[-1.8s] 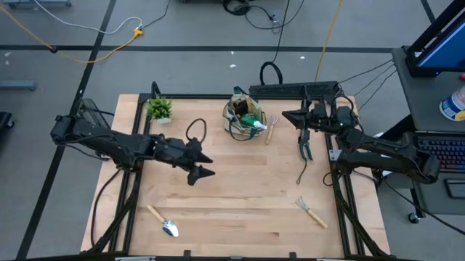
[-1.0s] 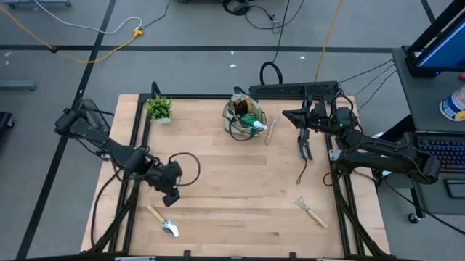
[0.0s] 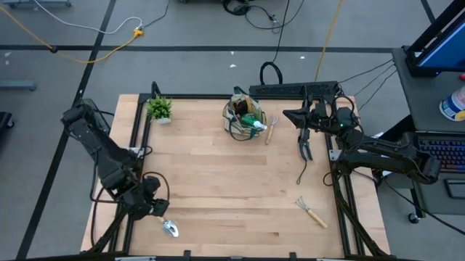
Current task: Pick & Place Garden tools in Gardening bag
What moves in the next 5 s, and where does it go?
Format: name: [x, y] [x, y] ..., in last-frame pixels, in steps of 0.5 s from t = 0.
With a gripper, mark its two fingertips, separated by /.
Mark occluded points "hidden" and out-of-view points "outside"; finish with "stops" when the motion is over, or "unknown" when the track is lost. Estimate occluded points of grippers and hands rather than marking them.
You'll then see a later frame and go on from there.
wooden-handled trowel: [163, 221] [163, 221] [163, 221] [163, 221] [163, 221] [163, 222] [163, 223] [164, 221] [170, 210] [185, 191] [201, 173]
robot's left gripper: [152, 209]/[164, 214] [148, 212]/[162, 212] [148, 219]/[163, 219] [149, 219]/[163, 219] [150, 213]/[165, 212] [151, 211]/[166, 210] [160, 205]/[165, 204] [166, 200]/[169, 200] [178, 189]/[181, 189] [190, 170]/[192, 171] [209, 157]/[211, 158]

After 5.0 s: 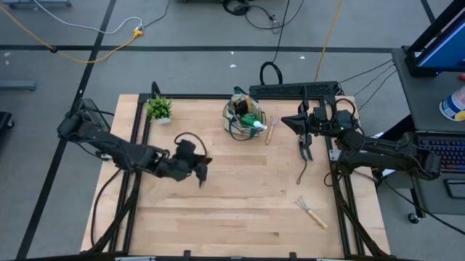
wooden-handled trowel: [201, 173] [218, 168] [222, 165] [221, 163] [222, 138] [218, 106] [220, 91] [233, 83] [250, 88] [253, 94] [255, 99]
robot's left gripper: [209, 157]/[211, 158] [227, 156]/[228, 159] [228, 153]/[226, 156] [225, 153]/[223, 156] [228, 126]/[229, 129] [217, 95]/[219, 96] [212, 77]/[214, 79] [230, 72]/[232, 74] [254, 78]/[256, 80] [258, 85]/[259, 87] [260, 89]/[262, 92]

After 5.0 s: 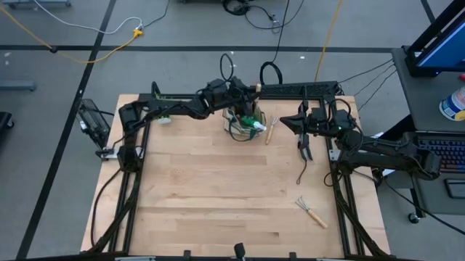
wooden-handled trowel: [255, 99] [254, 102] [253, 105] stops
robot's left gripper: [260, 89]/[262, 92] [262, 93]/[263, 96] [262, 96]/[264, 101] [260, 93]/[265, 102] [252, 76]/[258, 87] [228, 69]/[235, 80] [216, 77]/[221, 84] [207, 91]/[208, 93] [188, 109]/[188, 109] [181, 116]/[181, 116] [181, 120]/[181, 121]
robot's right gripper: [281, 118]/[281, 118] [280, 118]/[280, 118] [280, 119]/[280, 119] [280, 119]/[280, 119] [281, 118]/[281, 118] [281, 117]/[281, 117] [281, 117]/[281, 117] [281, 118]/[281, 117] [280, 118]/[280, 115] [280, 120]/[280, 116] [279, 131]/[279, 127]

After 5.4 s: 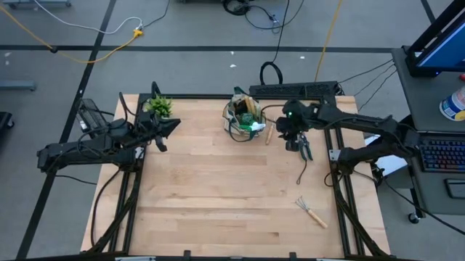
robot's right gripper: [278, 137]/[278, 132] [275, 141]/[274, 137] [273, 134]/[272, 124] [273, 129]/[274, 119] [271, 129]/[271, 118] [271, 136]/[270, 125] [271, 138]/[269, 128] [275, 138]/[274, 131] [277, 139]/[277, 134] [280, 137]/[279, 134] [280, 135]/[280, 133]

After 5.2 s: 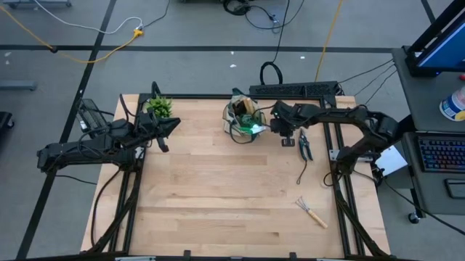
wooden-handled garden fork: [277, 125] [280, 121] [283, 119] [282, 128] [272, 124] [267, 119] [268, 114] [269, 107] [270, 101] [271, 90] [274, 80]
robot's right gripper: [280, 132]/[280, 129] [282, 123]/[283, 120] [283, 120]/[284, 117] [276, 127]/[277, 125] [267, 126]/[267, 124] [263, 119]/[263, 117] [266, 115]/[264, 112] [277, 125]/[274, 122] [272, 113]/[270, 109] [265, 89]/[266, 86] [275, 77]/[277, 75]

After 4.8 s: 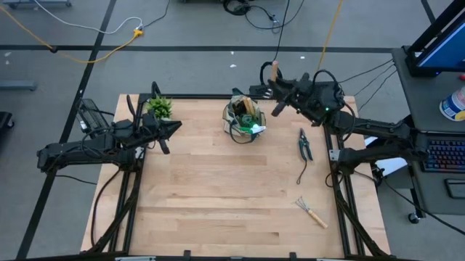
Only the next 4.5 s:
wooden-handled garden fork: [272, 80] [276, 79] [276, 80] [259, 90] [248, 99] [248, 101] [249, 103] [250, 105] [249, 107] [248, 109]
robot's right gripper: [269, 80]/[271, 78] [280, 76]/[283, 75] [271, 82]/[274, 80] [252, 92]/[254, 90] [243, 100]/[245, 98] [245, 102]/[246, 100] [247, 103]/[248, 101] [246, 106]/[247, 104] stops

